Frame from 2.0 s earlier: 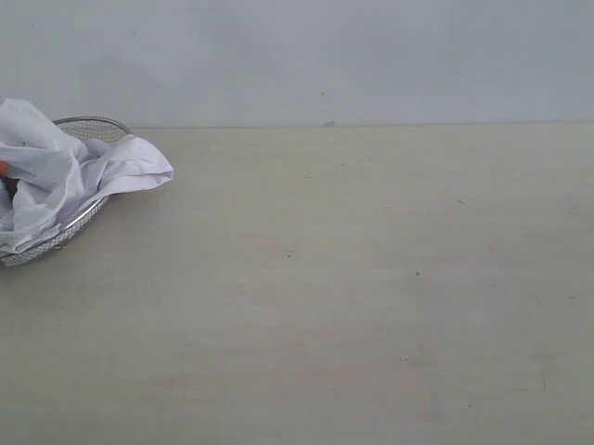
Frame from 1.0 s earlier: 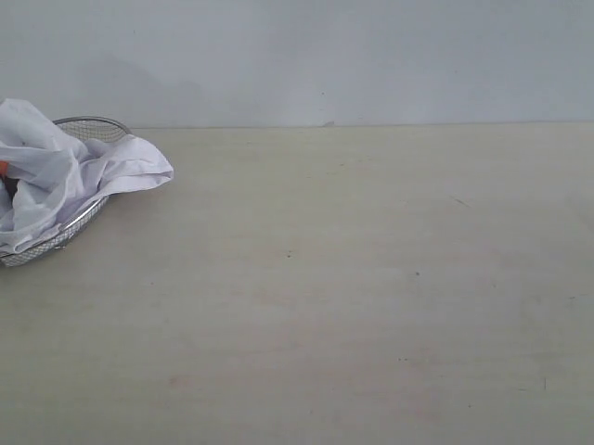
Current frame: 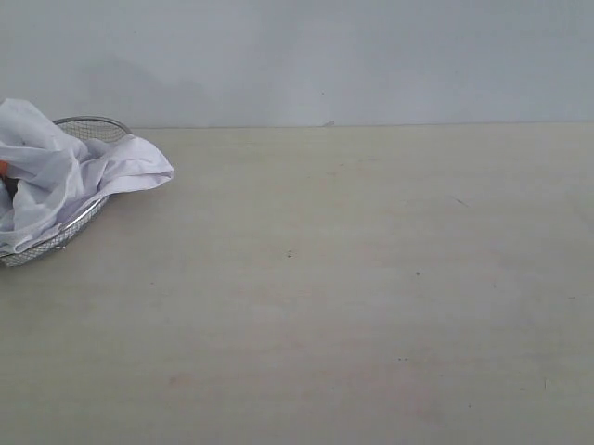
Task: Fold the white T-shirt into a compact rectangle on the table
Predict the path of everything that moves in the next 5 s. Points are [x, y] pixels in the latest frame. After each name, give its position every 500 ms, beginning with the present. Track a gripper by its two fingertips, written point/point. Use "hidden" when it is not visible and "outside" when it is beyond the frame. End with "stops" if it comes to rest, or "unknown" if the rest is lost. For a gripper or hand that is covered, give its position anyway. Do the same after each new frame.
white T-shirt: [58, 176] [58, 176] [58, 176] [58, 176] [58, 176] [59, 176] [59, 175] [55, 169] [51, 161] [48, 155] [48, 151]
robot's right gripper: outside outside [376, 94]/[377, 93] [268, 133]/[269, 132] [276, 147]/[277, 146] [293, 147]/[293, 146] [293, 147]/[293, 146] [278, 133]/[279, 132] [112, 130]/[114, 129] [9, 163]/[33, 154] [1, 180]/[69, 154]

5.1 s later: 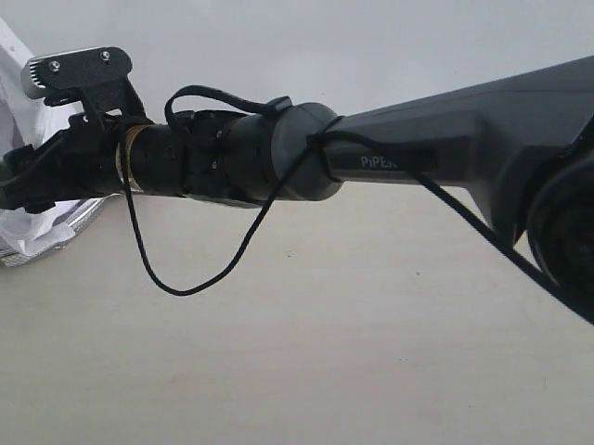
white T-shirt: [48, 150] [49, 146] [57, 136] [76, 124] [124, 117] [171, 109] [183, 98] [172, 83] [130, 130] [251, 204] [297, 165]
wire mesh basket: [39, 191] [39, 191] [39, 195] [46, 202] [83, 214] [119, 227] [134, 232] [134, 232] [134, 232] hidden [134, 232]
robot's right gripper: [3, 170]/[71, 145] [30, 128]/[33, 128] [54, 58]/[55, 57] [116, 72]/[118, 72] outside outside outside outside outside outside outside

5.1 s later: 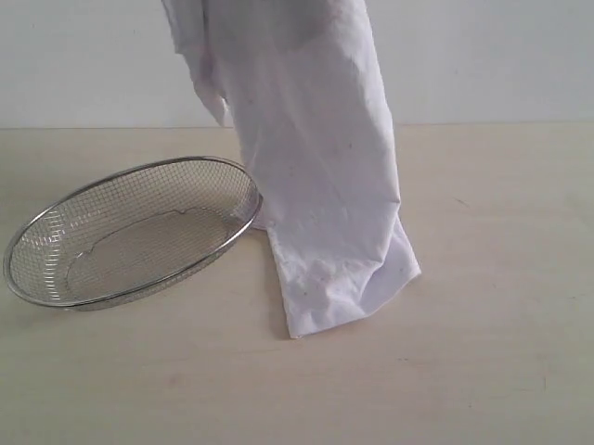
white T-shirt: [306, 158] [293, 148] [342, 171] [370, 260] [364, 263] [358, 266] [353, 271] [355, 283] [357, 292] stops
robot's left gripper: outside outside outside outside [298, 5]/[301, 7] outside/[264, 1] outside/[281, 9] outside/[255, 7] [197, 17]/[244, 59] [147, 93]/[149, 96] [185, 181]/[187, 182]
robot's right gripper: outside outside outside outside outside outside outside outside outside outside [392, 60]/[393, 59]

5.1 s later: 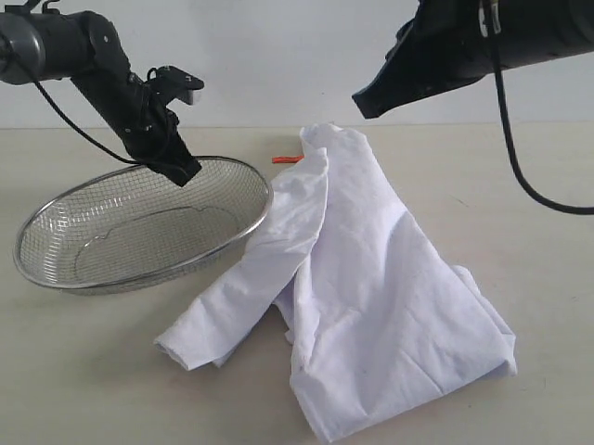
white T-shirt: [357, 292] [357, 292] [357, 292] [357, 292] [357, 292] [357, 292] [357, 292] [357, 292] [357, 286] [379, 252] [405, 216]
wire mesh basket: [143, 224] [144, 222] [139, 209] [129, 189] [121, 173] stops
robot's left gripper: [185, 181]/[187, 182] [197, 174]/[198, 175] [170, 158]/[172, 159] [109, 147]/[112, 147] [102, 110]/[104, 111] [184, 72]/[186, 72] [220, 77]/[222, 77] [221, 98]/[223, 98] [225, 103]/[227, 103] [227, 110]/[229, 110] [272, 109]/[273, 109]
robot's right gripper: [398, 55]/[399, 54] [385, 43]/[386, 42] [369, 85]/[370, 84] [363, 90]/[364, 89] [345, 137]/[346, 136] [351, 150]/[355, 149] [316, 147]/[360, 151] [284, 176]/[313, 183] [283, 126]/[284, 126] [331, 19]/[332, 19] outside

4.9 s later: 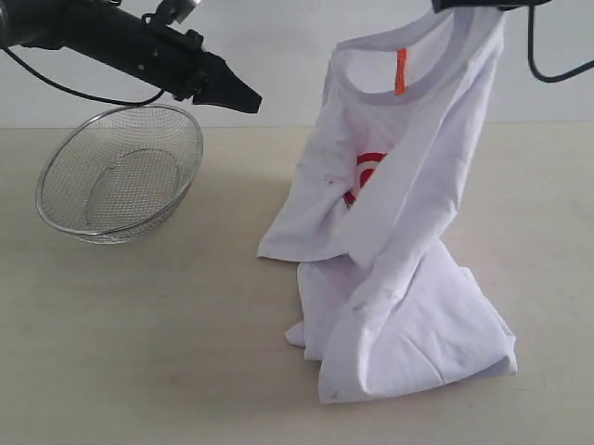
white T-shirt: [397, 222] [418, 215] [426, 226] [434, 236] [431, 248] [429, 255] [410, 247] [374, 234] [336, 228] stops
wire mesh basket: [121, 173] [121, 173] [121, 173] [121, 173] [121, 173] [121, 173] [121, 173] [113, 173] [85, 173] [78, 172] [77, 172]
robot's left gripper: [258, 104]/[259, 104] [317, 157]/[319, 157] [354, 210]/[356, 211] [358, 236]/[359, 237] [356, 235]/[358, 236] [356, 235]/[358, 236] [339, 232]/[341, 232] [284, 211]/[286, 211] [244, 203]/[246, 203] [241, 153]/[243, 153] [265, 229]/[267, 230]
robot's right gripper: outside [585, 31]/[586, 31] [564, 91]/[565, 91] [592, 63]/outside outside outside [436, 82]/[439, 82] [395, 188]/[396, 187] [326, 215]/[327, 215] [283, 218]/[284, 217] [286, 230]/[287, 230]

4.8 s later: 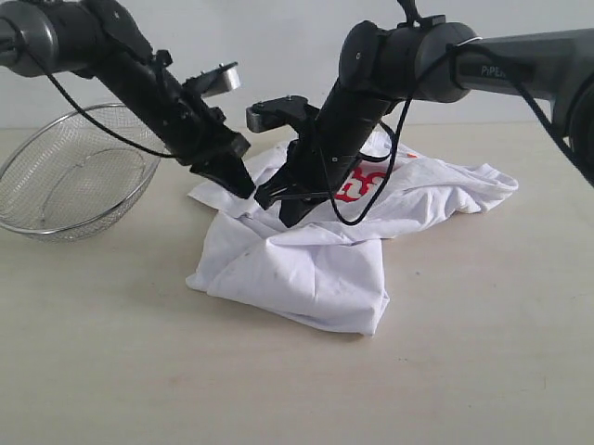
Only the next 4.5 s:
white T-shirt: [332, 230] [332, 232] [332, 232] [332, 232] [332, 232] [332, 232] [334, 231] [349, 228] [366, 248] [381, 283]
robot's left gripper: [251, 195]/[253, 195] [266, 234]/[268, 235] [269, 241]/[271, 241] [264, 237]/[266, 237] [265, 232]/[267, 232] [263, 230]/[265, 230] [264, 229]/[266, 230] [255, 223]/[257, 223] [248, 223]/[250, 223] [249, 224]/[251, 224]
robot's right gripper: [284, 220]/[285, 220] [297, 265]/[297, 265] [293, 269]/[294, 269] [342, 311]/[343, 310] [300, 274]/[303, 272] [262, 270]/[281, 245] [292, 281]/[292, 280] [346, 251]/[346, 250] [451, 340]/[452, 339] [556, 392]/[557, 390]

